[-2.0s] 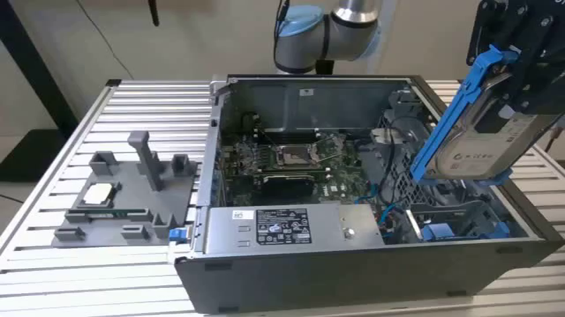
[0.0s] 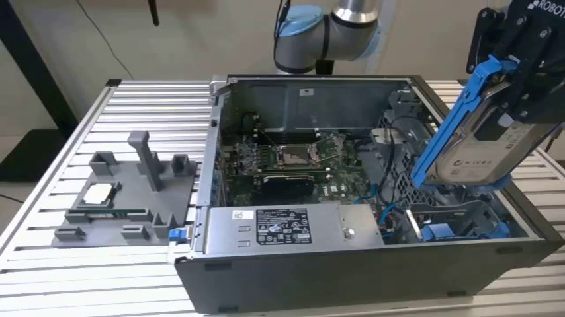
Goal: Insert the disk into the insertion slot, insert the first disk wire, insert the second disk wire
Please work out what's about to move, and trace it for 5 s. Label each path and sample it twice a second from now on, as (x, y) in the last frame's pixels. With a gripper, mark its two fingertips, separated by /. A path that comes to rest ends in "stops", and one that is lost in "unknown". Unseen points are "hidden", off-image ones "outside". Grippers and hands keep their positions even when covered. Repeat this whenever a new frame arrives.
hard disk in blue caddy: (484, 130) (483, 132) (483, 135) (482, 137) (480, 144) (479, 149) (479, 155) (479, 161) (477, 165) (475, 168) (474, 172)
gripper: (471, 124)/(484, 138) (471, 126)/(484, 140) (471, 127)/(483, 141) (469, 130)/(482, 144) (468, 135)/(480, 149) (468, 140)/(480, 154) (469, 146)/(481, 160) (469, 151)/(481, 166) (469, 157)/(481, 171) (469, 162)/(480, 176) (467, 165)/(478, 179)

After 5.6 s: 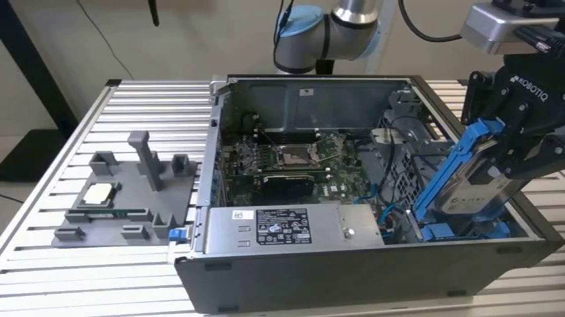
hard disk in blue caddy: (471, 176) (469, 178) (467, 180) (465, 182) (461, 187) (459, 190) (452, 211) (448, 223) stops
gripper: (466, 167)/(477, 182) (464, 169)/(475, 183) (461, 168)/(472, 182) (457, 173)/(467, 187) (454, 178)/(464, 192) (451, 182)/(461, 196) (451, 180)/(462, 196) (457, 168)/(470, 187) (454, 161)/(467, 180) (452, 155)/(465, 174) (454, 150)/(466, 168)

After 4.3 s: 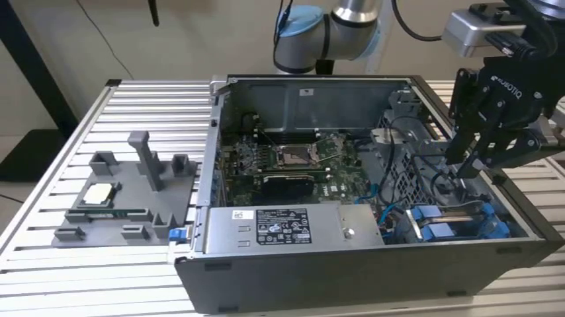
gripper: (452, 158)/(465, 176) (454, 152)/(466, 170) (453, 148)/(464, 166) (449, 148)/(460, 166) (450, 151)/(457, 163) (452, 154)/(455, 160) (452, 157)/(456, 163) (455, 164)/(458, 169) (457, 169)/(460, 175) (461, 173)/(464, 178) (463, 177)/(467, 183)

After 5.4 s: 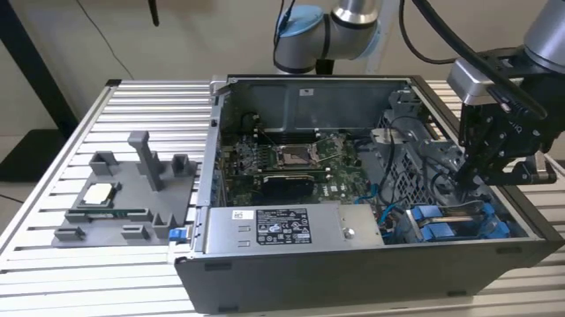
gripper: (463, 181)/(466, 187) (464, 185)/(468, 191) (466, 187)/(470, 193) (466, 188)/(469, 194) (464, 189)/(468, 195) (466, 194)/(470, 200) (468, 198)/(472, 204) (468, 199)/(471, 205) (467, 200)/(470, 206) stops

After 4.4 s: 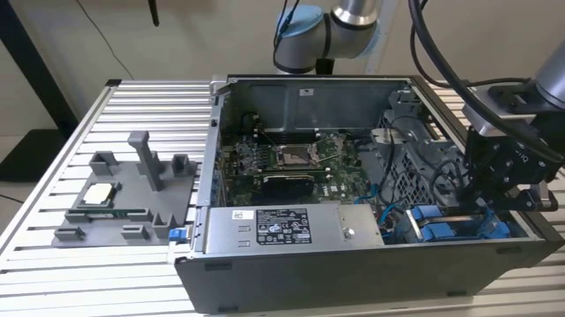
gripper: (465, 202)/(469, 208) (463, 203)/(467, 210) (468, 193)/(475, 203) (477, 182)/(484, 192) (485, 177)/(492, 188) (500, 176)/(507, 186) (505, 175)/(513, 185) (502, 173)/(510, 183) (502, 171)/(509, 181) stops

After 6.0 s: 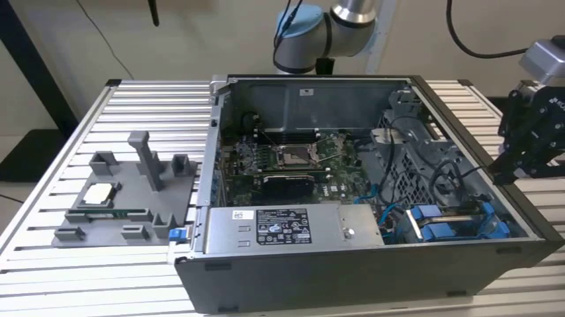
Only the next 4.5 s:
thin black disk wire with plug: (476, 170) (475, 168) (475, 166) (473, 164) (467, 159) (453, 158) (442, 159) (435, 160) (434, 162) (432, 164)
gripper: (496, 171)/(503, 181) (494, 174)/(500, 183) (496, 177)/(499, 182) (500, 170)/(502, 173) (493, 165)/(496, 169) (478, 164)/(480, 168) (461, 164)/(464, 168) (454, 166)/(456, 170) stops

